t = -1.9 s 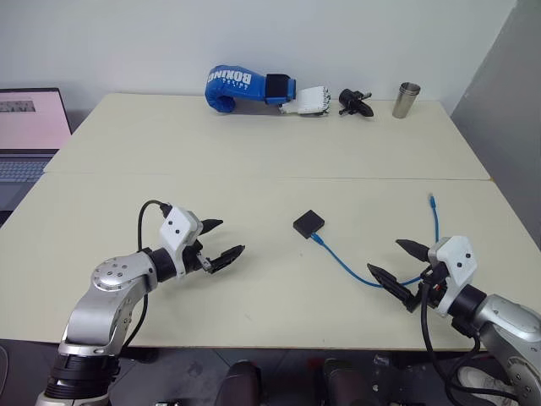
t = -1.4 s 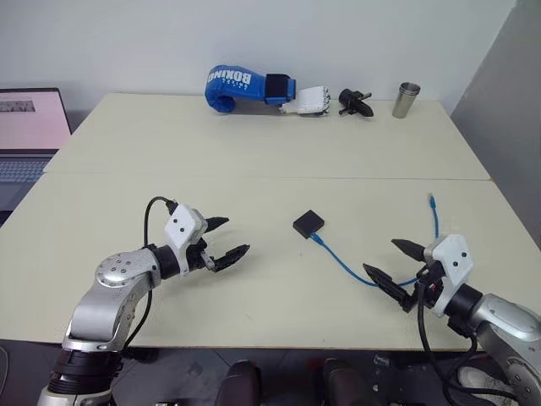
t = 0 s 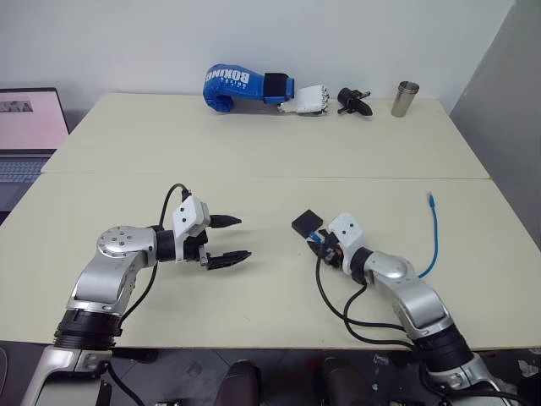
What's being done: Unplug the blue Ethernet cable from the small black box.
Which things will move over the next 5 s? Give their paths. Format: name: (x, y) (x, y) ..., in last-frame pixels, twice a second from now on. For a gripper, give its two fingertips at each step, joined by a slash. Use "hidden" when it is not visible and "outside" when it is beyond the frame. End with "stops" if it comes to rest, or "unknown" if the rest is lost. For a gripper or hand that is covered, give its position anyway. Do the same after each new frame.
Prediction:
small black box: (309, 224) (315, 213) (310, 206) (298, 205) (286, 204) (282, 206) (280, 208) (278, 210) (280, 212) stops
blue Ethernet cable: (396, 284) (402, 284) (402, 278) (395, 271) (388, 264) stops
left gripper: (242, 221)/(252, 253) (245, 212)/(257, 237) (256, 206)/(265, 223) (270, 200)/(275, 211) (283, 193)/(285, 198) (284, 195)/(285, 199) (283, 200)/(283, 203) (282, 204)/(281, 208) (283, 206)/(282, 210) (284, 208)/(282, 212) (285, 210)/(283, 214)
right gripper: (320, 230)/(307, 242) (325, 223)/(319, 229) (322, 215)/(318, 222) (313, 214)/(309, 221) (303, 212)/(300, 221) (304, 212)/(299, 225) (309, 211)/(302, 229) (315, 210)/(305, 234) (312, 214)/(302, 237) (304, 218)/(295, 238) (297, 222)/(289, 240)

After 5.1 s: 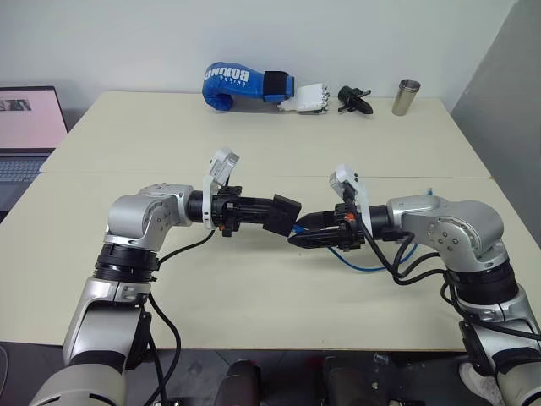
small black box: (282, 216) (283, 219) (284, 223) (289, 229) (287, 225) (285, 223) (285, 228) (281, 225) stops
left gripper: (285, 211)/(283, 215) (285, 214)/(283, 218) (286, 218)/(285, 223) (292, 225)/(290, 230) (289, 221)/(288, 226) (287, 221)/(286, 226) stops
right gripper: (295, 222)/(287, 240) (297, 227)/(291, 241) (299, 233)/(296, 243) (305, 240)/(303, 247) (316, 243)/(312, 252) (323, 242)/(316, 253) (311, 236)/(305, 249) (311, 233)/(303, 247) (303, 225)/(295, 235) (301, 228)/(294, 239) (300, 232)/(296, 239)

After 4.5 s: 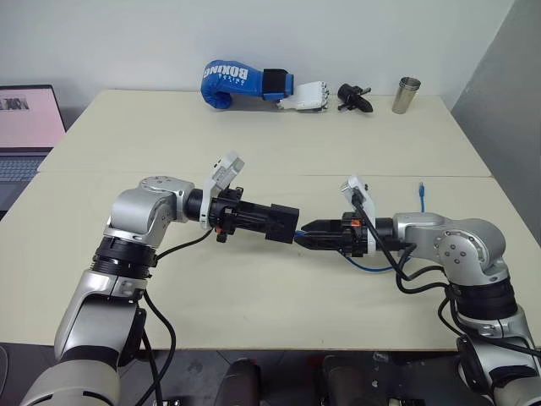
small black box: (282, 224) (281, 223) (283, 227) (286, 233) (287, 238) (284, 233) (283, 235) (283, 234) (281, 234) (268, 234) (269, 239)
blue Ethernet cable: (385, 269) (383, 275) (384, 277) (386, 282) (388, 284) (385, 279) (385, 278) (384, 278) (384, 278) (407, 290) (439, 268)
left gripper: (285, 222)/(283, 227) (284, 221)/(282, 226) (285, 225)/(283, 230) (287, 232)/(286, 237) (289, 236)/(287, 241) (286, 232)/(284, 237) (285, 233)/(283, 239) (285, 233)/(283, 239) (283, 233)/(281, 239) (270, 234)/(269, 239) (271, 238)/(270, 243)
right gripper: (301, 228)/(294, 239) (300, 232)/(296, 239) (303, 236)/(298, 242) (308, 241)/(303, 248) (309, 244)/(304, 251) (310, 239)/(302, 255) (304, 238)/(299, 250) (303, 238)/(298, 248) (303, 240)/(298, 248) (325, 250)/(320, 255) (355, 220)/(352, 225)

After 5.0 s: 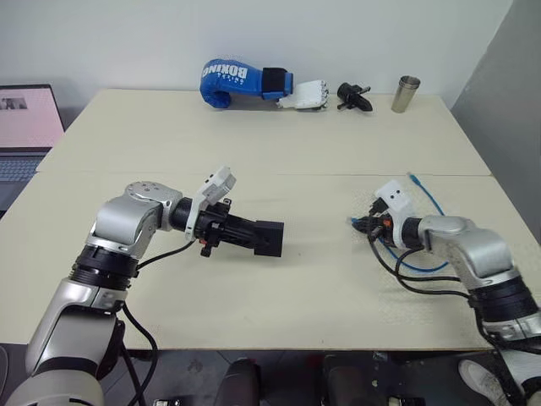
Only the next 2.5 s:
small black box: (269, 239) (263, 205) (221, 186) (212, 185) (209, 186) (200, 188)
left gripper: (271, 238)/(270, 243) (265, 203)/(266, 208) (217, 184)/(229, 189) (197, 184)/(217, 194) (185, 183)/(212, 198) (193, 182)/(216, 200)
right gripper: (355, 220)/(352, 225) (344, 207)/(331, 221) (291, 196)/(278, 214) (293, 194)/(280, 211) (310, 199)/(297, 216) (363, 205)/(347, 222)

